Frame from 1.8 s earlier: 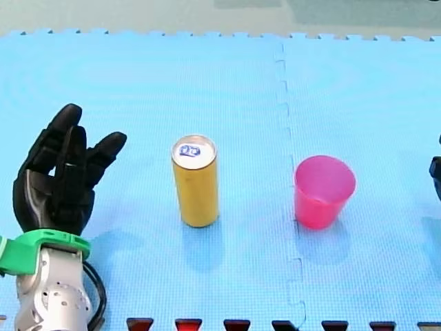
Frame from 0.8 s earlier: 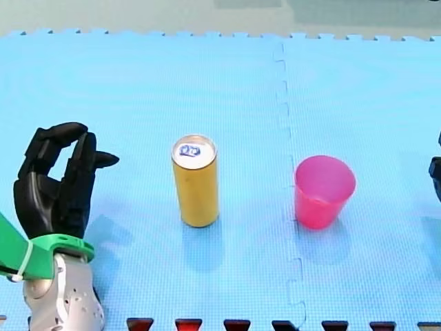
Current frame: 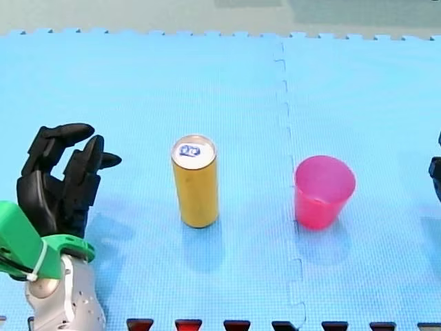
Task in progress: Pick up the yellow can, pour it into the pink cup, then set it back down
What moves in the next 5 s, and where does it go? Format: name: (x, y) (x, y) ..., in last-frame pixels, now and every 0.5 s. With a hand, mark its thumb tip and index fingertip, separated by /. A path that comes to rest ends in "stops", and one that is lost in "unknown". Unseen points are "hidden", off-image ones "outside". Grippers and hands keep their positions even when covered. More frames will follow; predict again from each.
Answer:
left robot hand: (99, 137)/(92, 130) (130, 159)/(106, 120) (147, 183)/(123, 124) (150, 203)/(140, 136) (157, 211)/(152, 142) (173, 210)/(166, 146) (186, 207)/(179, 149) (190, 203)/(179, 144) (198, 200)/(182, 137) (206, 201)/(188, 133) (206, 195)/(186, 130)

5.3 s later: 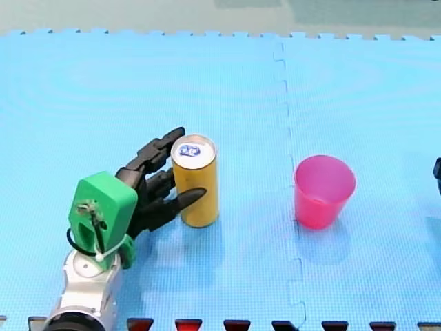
yellow can: (196, 181) (196, 181) (196, 181) (196, 181) (198, 180) (203, 180) (202, 182) (197, 180) (197, 173) (214, 136) (238, 119)
left robot hand: (205, 190)/(183, 129) (199, 189)/(180, 132) (197, 193)/(180, 135) (203, 195)/(190, 135) (215, 190)/(205, 133) (220, 190)/(213, 135) (218, 199)/(207, 146) (214, 200)/(205, 153) (215, 194)/(206, 147) (234, 163)/(225, 111) (258, 152)/(248, 93)

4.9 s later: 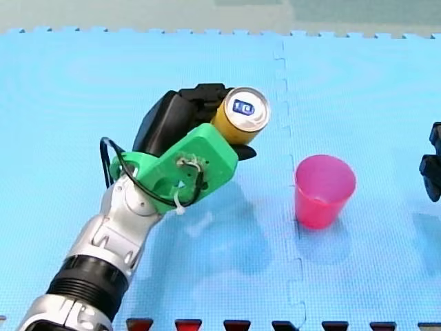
yellow can: (236, 121) (249, 112) (260, 107) (268, 102) (277, 99) (292, 102) (292, 105) (290, 105) (286, 102) (283, 98) (279, 93)
left robot hand: (255, 153)/(245, 96) (268, 146)/(263, 83) (265, 137)/(276, 77) (273, 136)/(288, 71) (282, 135)/(301, 67) (297, 139)/(320, 71) (297, 141)/(318, 77) (294, 142)/(316, 80) (289, 139)/(312, 81) (283, 134)/(309, 83) (279, 129)/(307, 90)

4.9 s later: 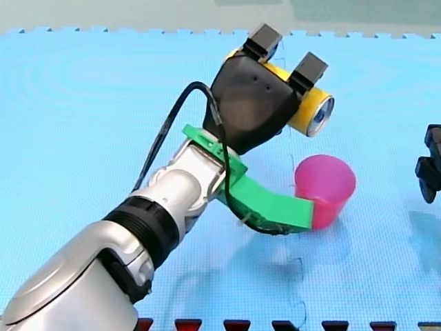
yellow can: (280, 94) (275, 92) (272, 92) (270, 92) (270, 92) (271, 91) (271, 89) (268, 86) (244, 70) (246, 59) (240, 76)
left robot hand: (280, 130)/(308, 90) (277, 127)/(304, 92) (275, 126)/(301, 94) (274, 125)/(299, 95) (274, 126)/(298, 95) (274, 126)/(298, 93) (275, 127)/(297, 91) (273, 123)/(294, 82) (257, 104)/(266, 39) (262, 94)/(254, 20) (259, 105)/(238, 33)

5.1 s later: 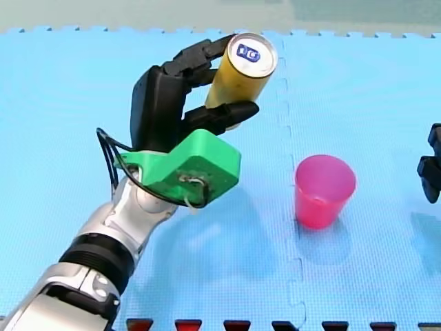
yellow can: (239, 79) (227, 112) (212, 137) (203, 149) (207, 158) (214, 167) (218, 171) (221, 180) (221, 182) (218, 187) (212, 188)
left robot hand: (258, 108)/(236, 36) (242, 130)/(217, 72) (225, 150)/(201, 98) (216, 160)/(191, 111) (218, 167)/(193, 122) (224, 173)/(199, 133) (229, 180)/(204, 137) (235, 194)/(212, 142) (237, 201)/(211, 145) (233, 205)/(206, 151) (223, 202)/(196, 156)

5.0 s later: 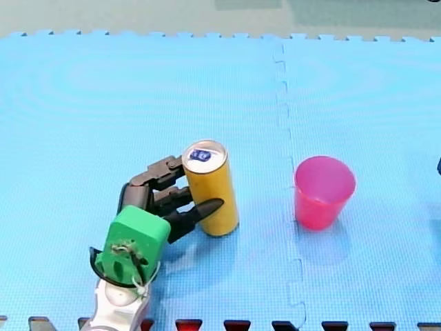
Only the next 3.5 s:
left robot hand: (223, 201)/(196, 157) (233, 212)/(196, 148) (234, 214)/(185, 143) (229, 215)/(185, 143) (210, 216)/(184, 143) (173, 223)/(158, 141) (164, 222)/(150, 139) (164, 222)/(150, 139)

